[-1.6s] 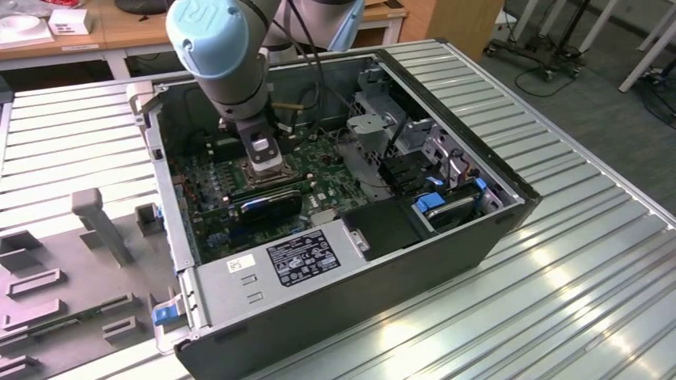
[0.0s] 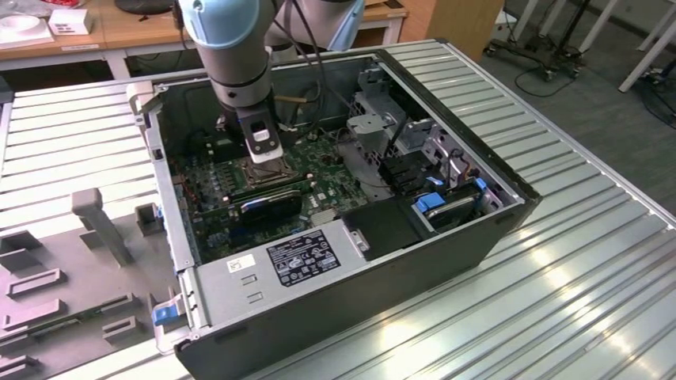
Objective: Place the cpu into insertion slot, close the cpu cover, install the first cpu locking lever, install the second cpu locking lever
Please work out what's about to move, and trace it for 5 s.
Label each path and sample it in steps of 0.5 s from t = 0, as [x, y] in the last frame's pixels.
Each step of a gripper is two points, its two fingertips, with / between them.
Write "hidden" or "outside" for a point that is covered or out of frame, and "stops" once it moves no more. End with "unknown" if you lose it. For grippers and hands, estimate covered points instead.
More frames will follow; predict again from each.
gripper: [265, 157]/[265, 157] [264, 162]/[264, 162] [264, 162]/[264, 162] [262, 163]/[262, 163] [259, 168]/[258, 168] stops

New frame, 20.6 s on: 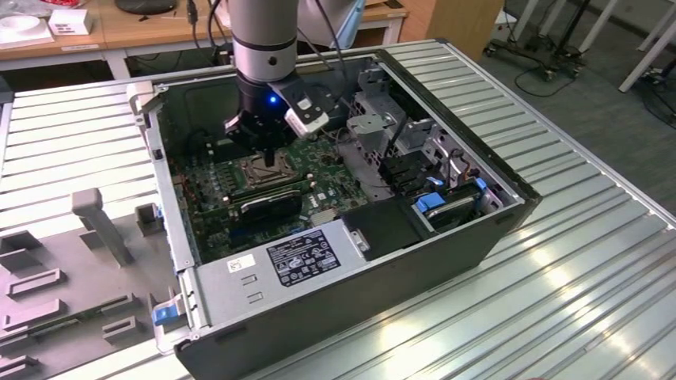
gripper: [271, 165]/[271, 165] [273, 168]/[273, 168] [273, 169]/[273, 169] [273, 171]/[272, 171] [271, 174]/[271, 174] [268, 177]/[267, 177] [263, 179]/[263, 180] [259, 182]/[259, 182] [257, 184]/[257, 184] stops

